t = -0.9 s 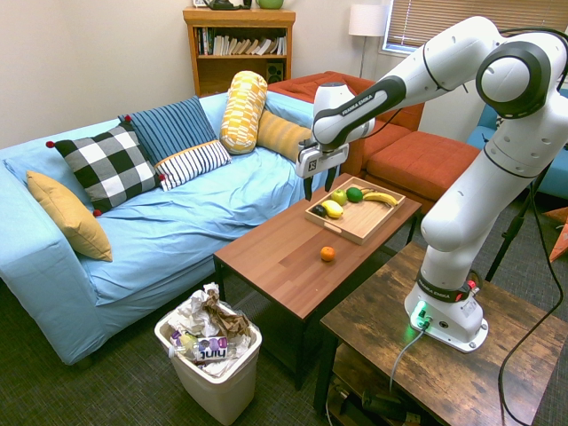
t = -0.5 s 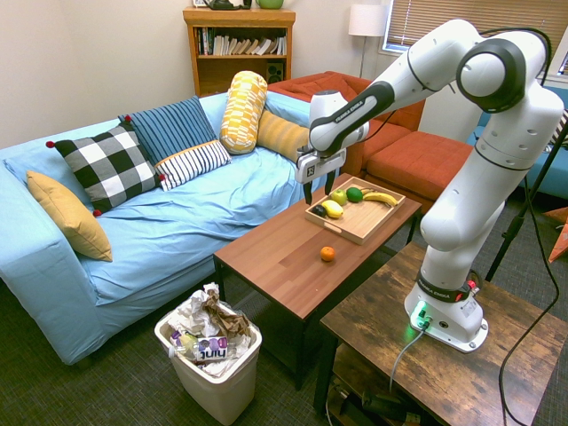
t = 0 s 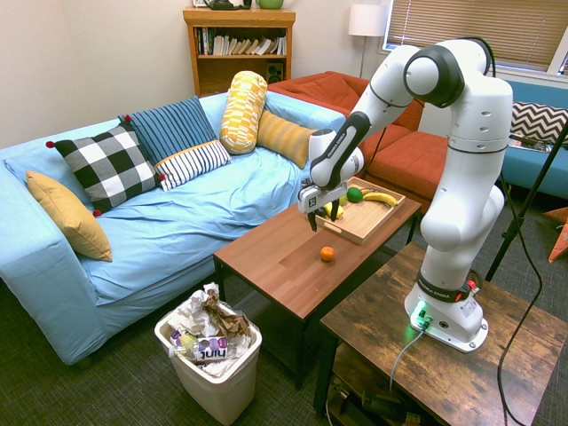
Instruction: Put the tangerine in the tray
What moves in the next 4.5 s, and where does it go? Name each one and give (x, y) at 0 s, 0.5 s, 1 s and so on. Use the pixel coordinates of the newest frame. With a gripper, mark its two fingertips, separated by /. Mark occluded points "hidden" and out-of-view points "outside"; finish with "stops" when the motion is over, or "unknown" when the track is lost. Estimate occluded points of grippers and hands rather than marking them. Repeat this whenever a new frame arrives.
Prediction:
orange tangerine: (328, 254) (328, 254) (328, 254) (328, 254) (331, 240) (338, 213) (356, 200) (365, 205) (362, 211) (359, 213)
robot gripper: (315, 231)/(333, 221) (321, 247)/(339, 238) (319, 256)/(337, 246) (319, 261)/(334, 252) (324, 246)/(337, 239) (332, 218)/(344, 211) (350, 204)/(362, 198) (359, 209)/(370, 204) (356, 214)/(368, 209) (352, 216)/(367, 211)

